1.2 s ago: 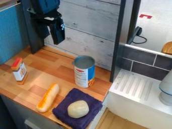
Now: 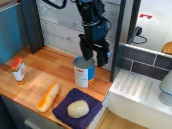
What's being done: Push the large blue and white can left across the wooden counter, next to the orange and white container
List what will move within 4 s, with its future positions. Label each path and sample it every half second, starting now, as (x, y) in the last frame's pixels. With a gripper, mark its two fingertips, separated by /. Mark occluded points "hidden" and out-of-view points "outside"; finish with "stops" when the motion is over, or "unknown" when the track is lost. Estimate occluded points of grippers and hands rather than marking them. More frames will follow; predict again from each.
large blue and white can: (84, 72) (84, 72) (84, 72) (83, 71) (81, 71) (78, 70) (75, 69) (59, 66) (46, 64)
black robot gripper: (88, 60)/(101, 67) (95, 66)/(108, 73) (99, 72)/(112, 79) (98, 75)/(111, 82) (96, 75)/(109, 82) (93, 74)/(105, 80) (90, 72)/(102, 78) (74, 69)/(85, 75) (60, 66)/(70, 72)

